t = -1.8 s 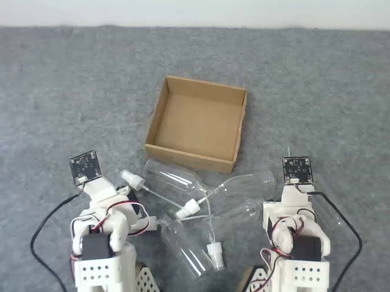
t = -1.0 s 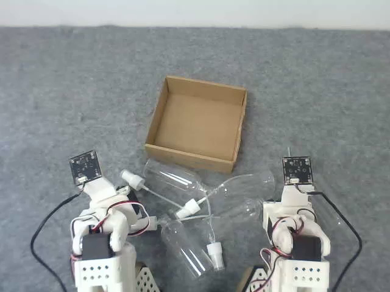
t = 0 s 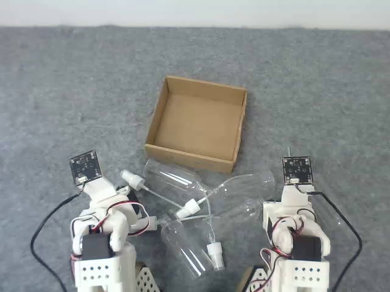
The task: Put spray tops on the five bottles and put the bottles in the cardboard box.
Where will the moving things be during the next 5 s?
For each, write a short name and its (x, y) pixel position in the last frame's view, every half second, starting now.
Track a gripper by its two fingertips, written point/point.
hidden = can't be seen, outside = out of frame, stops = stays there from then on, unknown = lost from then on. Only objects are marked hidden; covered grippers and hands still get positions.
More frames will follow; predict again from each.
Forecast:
right gripper: (282, 203)/(288, 203) (282, 203)/(288, 203) (282, 203)/(288, 203) (282, 203)/(288, 203) (286, 200)/(292, 200) (291, 196)/(297, 196) (294, 178)/(303, 176) (299, 179)/(330, 175) (301, 181)/(336, 172) (311, 192)/(343, 181) (314, 203)/(344, 188)

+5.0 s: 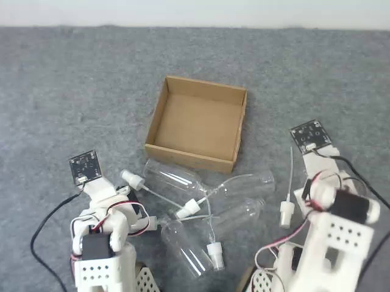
clear plastic bottle: hidden (328, 203) (328, 203) (328, 203) (328, 203) (328, 203) (328, 203) (329, 204) (330, 204) (327, 199) (325, 195)

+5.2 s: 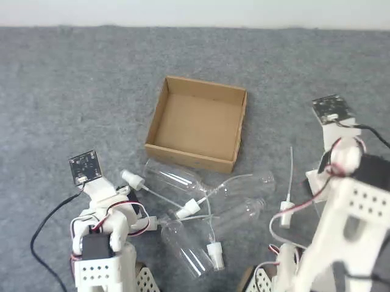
clear plastic bottle: (324, 193) (305, 191) (285, 188) (269, 178) (275, 161) (261, 147) (250, 157) (249, 159) (260, 149) stops
left gripper: (122, 196)/(127, 193) (122, 196)/(127, 193) (122, 196)/(127, 193) (122, 196)/(127, 193) (122, 196)/(127, 193) (122, 196)/(127, 193) (118, 179)/(122, 178) (102, 158)/(106, 156) (95, 156)/(99, 155) (97, 159)/(102, 156) (104, 171)/(115, 162)
right gripper: (312, 193)/(337, 186) (290, 181)/(318, 176) (268, 169)/(299, 166) (251, 161)/(284, 155) (253, 147)/(288, 140) (238, 137)/(272, 128) (230, 146)/(260, 136) (229, 150)/(258, 139) (242, 137)/(272, 132) stops

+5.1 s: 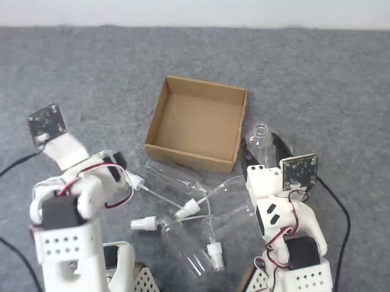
white spray top with tube: (145, 187) (145, 187) (145, 187) (145, 187) (140, 184) (134, 181) (127, 178) (122, 160) (119, 145) (119, 131) (119, 116)
left gripper: (105, 173)/(118, 164) (113, 184)/(128, 171) (117, 185)/(131, 172) (121, 184)/(132, 172) (117, 180)/(127, 169) (112, 175)/(120, 166) (106, 170)/(113, 162) (100, 152)/(108, 143) (95, 134)/(102, 125) (90, 116)/(97, 106) (86, 95)/(93, 85)

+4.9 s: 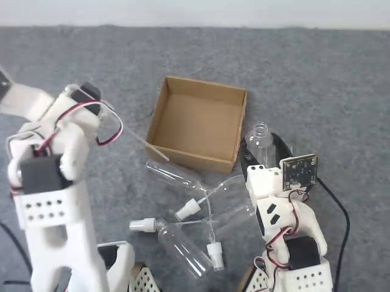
clear plastic bottle: (261, 149) (255, 151) (247, 155) (232, 163) (212, 172) (205, 174) stops
white spray top with tube: (118, 120) (119, 105) (116, 101) (113, 110) (112, 120) (111, 125) (127, 132) (141, 137) (155, 141) (173, 148) (186, 154)
left gripper: (86, 101)/(93, 91) (79, 79)/(85, 69) (66, 78)/(74, 68) (61, 92)/(70, 82) (59, 107)/(69, 98) (60, 112)/(70, 104) (81, 112)/(93, 106) (99, 112)/(112, 107) (116, 112)/(129, 109) (142, 116)/(156, 116) (167, 125)/(182, 128)
right gripper: (243, 137)/(272, 133) (236, 140)/(266, 133) (227, 146)/(255, 136) (210, 157)/(236, 142) (191, 170)/(212, 150) (183, 173)/(203, 151) stops

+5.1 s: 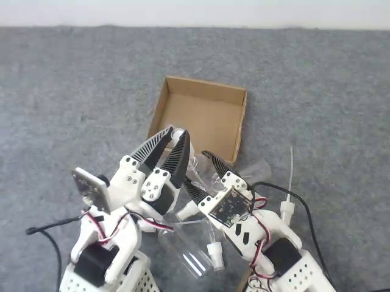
clear plastic bottle: (205, 174) (209, 172) (210, 172) (210, 171) (211, 171) (212, 170) (213, 168) (212, 165) (211, 163) (211, 161) (210, 160)
white spray top with tube: (188, 155) (189, 155) (194, 158) (194, 159) (195, 158) (197, 157) (198, 154) (200, 152) (207, 152) (212, 157) (213, 159)
left gripper: (172, 127)/(186, 130) (172, 127)/(187, 131) (176, 133)/(193, 137) (174, 146)/(207, 150) (174, 150)/(207, 157) (157, 140)/(190, 145) (129, 129)/(162, 126) (133, 126)/(165, 124) (158, 130)/(190, 134) (173, 136)/(204, 143) (163, 136)/(195, 140)
right gripper: (182, 173)/(202, 151) (186, 171)/(207, 148) (187, 171)/(207, 149) (187, 170)/(208, 148) (188, 170)/(210, 148) (190, 169)/(211, 148) (191, 164)/(213, 145) (191, 162)/(213, 143) stops

